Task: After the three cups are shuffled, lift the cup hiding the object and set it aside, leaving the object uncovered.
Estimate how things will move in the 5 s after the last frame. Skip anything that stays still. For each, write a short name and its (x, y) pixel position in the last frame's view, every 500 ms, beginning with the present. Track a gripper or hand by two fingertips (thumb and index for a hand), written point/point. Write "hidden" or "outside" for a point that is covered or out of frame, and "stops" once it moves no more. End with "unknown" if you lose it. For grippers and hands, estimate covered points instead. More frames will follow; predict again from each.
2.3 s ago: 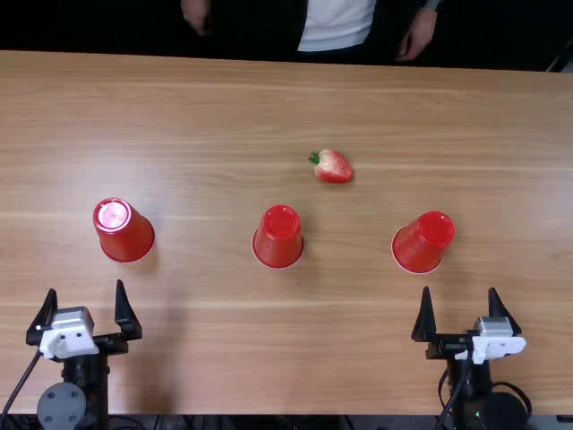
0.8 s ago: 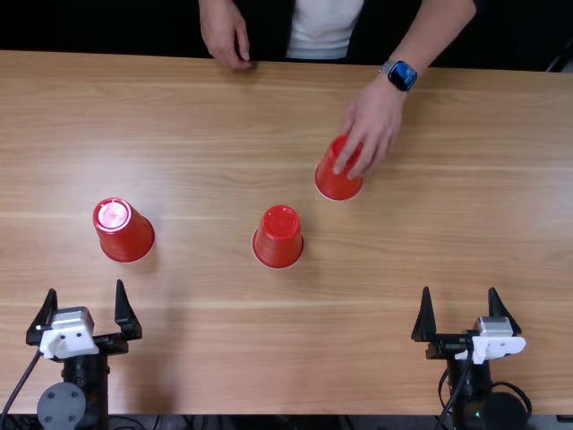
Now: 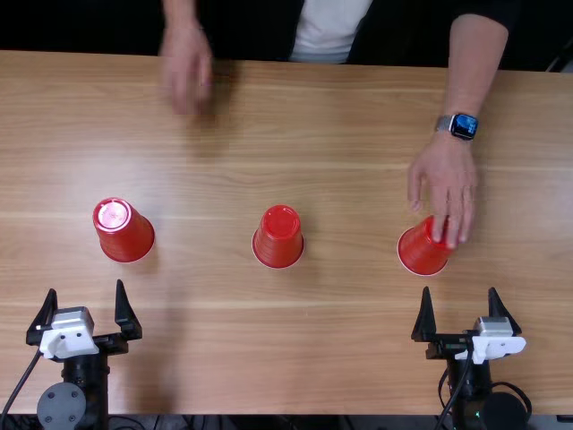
red plastic cup: (427, 245) (331, 209) (241, 181) (185, 206) (144, 225) (149, 229) (227, 287) (250, 270) (273, 252) (288, 241) (288, 241)
red plastic cup: (124, 230) (241, 267) (350, 294) (395, 259) (428, 234) stops
red plastic cup: (278, 237) (278, 237) (278, 237) (278, 237) (278, 237) (274, 234) (207, 185) (178, 200) (150, 215) (131, 225) (131, 225)
hand on the left: (206, 97)/(194, 113) (260, 187)/(271, 210) (313, 261)/(344, 290) (361, 227)/(396, 250) (345, 169)/(381, 175) (149, 186)/(147, 209) (226, 228)/(235, 263) (211, 150)/(219, 178) (196, 71)/(203, 92) (196, 21)/(201, 36) (225, 29)/(225, 39)
hand on the right: (415, 209)/(437, 240) (329, 175)/(331, 196) (247, 146)/(230, 159) (196, 144)/(169, 166) (203, 122)/(172, 150) (281, 182)/(278, 218) (227, 132)/(209, 150) (282, 96)/(269, 110) (337, 61)/(329, 70) (383, 38)/(379, 45) (411, 41)/(408, 48)

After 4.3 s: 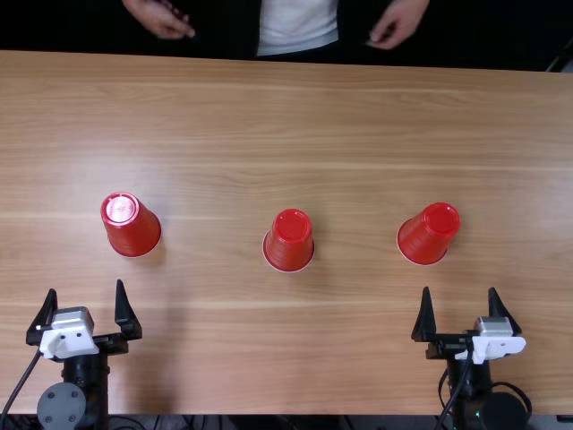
hand on the left: (186, 18)/(192, 35) (215, 26)/(217, 38) (244, 35)/(241, 42) (245, 39)/(245, 46) stops
hand on the right: (373, 38)/(369, 44) (401, 40)/(398, 47) (430, 43)/(428, 50) (423, 40)/(420, 48) stops
robot's left gripper: (57, 288)/(120, 280) (57, 288)/(120, 280) (57, 288)/(120, 280) (57, 288)/(120, 280) (57, 287)/(124, 284) (35, 279)/(109, 273) (19, 274)/(99, 267) (27, 292)/(105, 284) (28, 293)/(106, 285) (38, 291)/(115, 287) (52, 299)/(126, 298)
robot's right gripper: (427, 286)/(490, 286) (427, 286)/(490, 286) (427, 286)/(490, 286) (427, 286)/(490, 286) (455, 283)/(525, 288) (470, 267)/(545, 271) (449, 267)/(522, 263) (416, 286)/(483, 271) (382, 265)/(446, 240) (311, 241)/(365, 209) (289, 239)/(337, 210)

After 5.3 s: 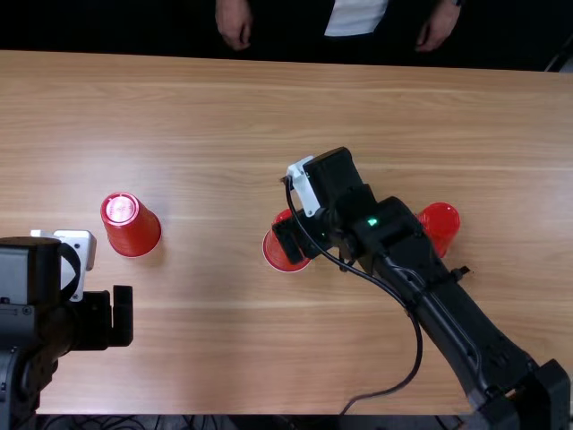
red plastic cup: (288, 241) (288, 241) (285, 244) (288, 228) (292, 212) (325, 235) (348, 275) (343, 284) stops
robot's left gripper: (53, 300)/(127, 298) (55, 306)/(128, 304) (55, 306)/(128, 305) (55, 306)/(128, 305) (55, 305)/(128, 304) (56, 303)/(128, 302) (56, 303)/(129, 302) (57, 303)/(130, 302) (57, 303)/(130, 302) (57, 303)/(129, 302) (54, 316)/(128, 315)
robot's right gripper: (278, 233)/(325, 204) (261, 242)/(305, 211) (265, 244)/(300, 219) (269, 240)/(296, 222) (272, 210)/(303, 190) (321, 236)/(354, 218) (339, 283)/(370, 266) (333, 285)/(362, 269) (325, 285)/(367, 263) (326, 264)/(377, 238) (392, 283)/(455, 266)

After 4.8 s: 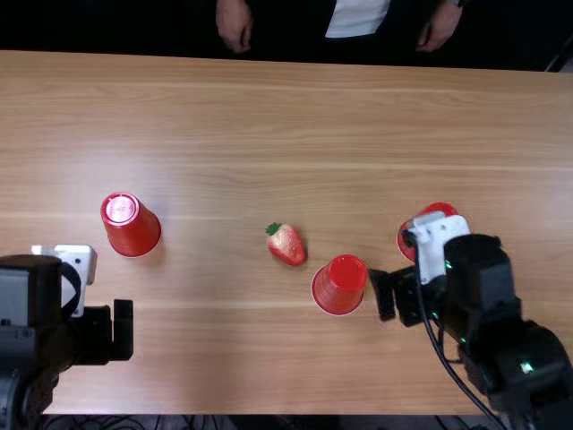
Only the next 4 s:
robot's left gripper: (54, 309)/(128, 308) (54, 319)/(127, 318) (58, 333)/(129, 332) (60, 311)/(126, 306) (66, 294)/(130, 290) (73, 294)/(135, 291) (80, 286)/(142, 287) stops
robot's right gripper: (368, 270)/(427, 249) (405, 320)/(469, 303) (436, 332)/(504, 329) (446, 296)/(516, 296) (449, 288)/(520, 291) (430, 286)/(492, 288) stops

